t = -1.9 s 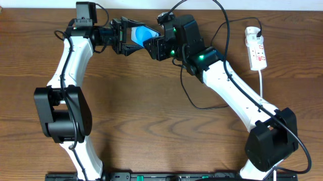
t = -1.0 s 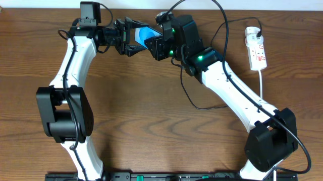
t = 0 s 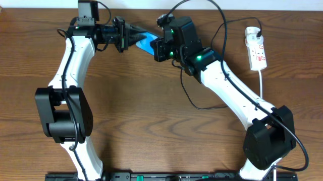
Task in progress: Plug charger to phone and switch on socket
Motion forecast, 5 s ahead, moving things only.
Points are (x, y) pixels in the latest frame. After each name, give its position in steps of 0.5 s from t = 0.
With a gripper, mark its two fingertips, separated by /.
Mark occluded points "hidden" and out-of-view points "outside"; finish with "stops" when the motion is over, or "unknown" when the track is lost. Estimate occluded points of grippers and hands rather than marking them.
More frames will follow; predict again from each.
blue-screen phone: (151, 44) (150, 44) (152, 43) (156, 41) (159, 35) (162, 27) (165, 20) (159, 15) (157, 13) stops
robot's left gripper: (148, 35)/(148, 33) (148, 30)/(148, 29) (145, 27)/(145, 26) (139, 33)/(141, 17) (136, 33)/(141, 15) (135, 31)/(141, 17) (130, 27)/(135, 14) (130, 26)/(133, 13) (135, 18)/(137, 6) (138, 19)/(139, 4) (137, 17)/(139, 1)
robot's right gripper: (151, 43)/(151, 43) (151, 42)/(151, 42) (153, 42)/(153, 42) (156, 42)/(156, 42) (164, 38)/(164, 38) (165, 30)/(165, 30) (171, 23)/(171, 23) (165, 17)/(165, 17) (164, 15)/(164, 15) (165, 14)/(165, 14) (170, 11)/(170, 11)

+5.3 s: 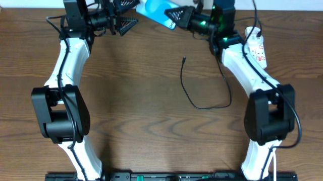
blue-screen phone: (157, 11) (157, 11) (156, 14) (154, 16) (153, 16) (152, 17) (150, 17) (146, 17) (145, 15) stops
robot's left gripper: (139, 20)/(141, 4) (143, 24)/(146, 10) (142, 27)/(146, 14) (142, 26)/(146, 13) (147, 26)/(152, 13) (155, 22)/(161, 9) (153, 20)/(158, 6) (149, 18)/(154, 3) (148, 12)/outside (149, 11)/outside (149, 9)/(151, 3)
robot's right gripper: (166, 13)/(166, 13) (166, 15)/(166, 15) (163, 17)/(163, 17) (162, 18)/(162, 18) (160, 19)/(160, 19) (160, 19)/(160, 19) (157, 20)/(157, 20) (151, 20)/(151, 20) (151, 19)/(151, 19) stops

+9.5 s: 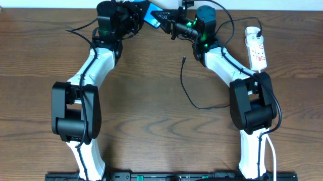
blue-screen phone: (145, 11) (144, 12) (142, 11) (136, 10) (123, 10) (116, 18) (118, 22) (119, 26) stops
robot's left gripper: (150, 5)/(150, 3) (148, 4)/(148, 3) (146, 4)/(147, 3) (138, 2)/(138, 2) (121, 2)/(121, 1) (119, 11)/(119, 11) (121, 18)/(121, 17) (121, 21)/(122, 20) stops
robot's right gripper: (153, 16)/(153, 16) (154, 16)/(154, 18) (154, 13)/(155, 19) (155, 13)/(158, 23) (161, 19)/(167, 30) (162, 37)/(172, 42) (172, 44)/(187, 46) (180, 48)/(195, 51) (177, 53)/(191, 55) (182, 58)/(195, 62) (180, 60)/(193, 64)

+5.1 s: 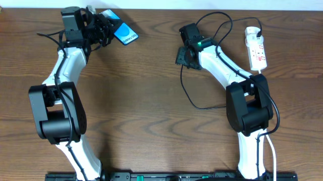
robot's right gripper: (180, 59)/(192, 63) (178, 60)/(189, 63) (178, 62)/(188, 65) (179, 61)/(187, 64) (176, 64)/(184, 66) (177, 63)/(185, 65) stops

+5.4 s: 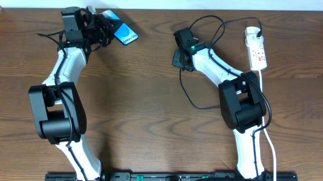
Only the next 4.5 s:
black charger cable: (216, 69) (216, 69) (216, 69) (216, 69) (216, 68) (216, 68) (215, 68) (218, 69) (223, 70) (226, 69)
robot's right gripper: (181, 63)/(182, 63) (181, 63)/(181, 63) (181, 63)/(182, 63) (181, 62)/(181, 62) (181, 62)/(181, 62) (181, 61)/(181, 61) (171, 64)/(171, 64) (176, 68)/(176, 68) (203, 69)/(203, 69) (209, 67)/(209, 67)

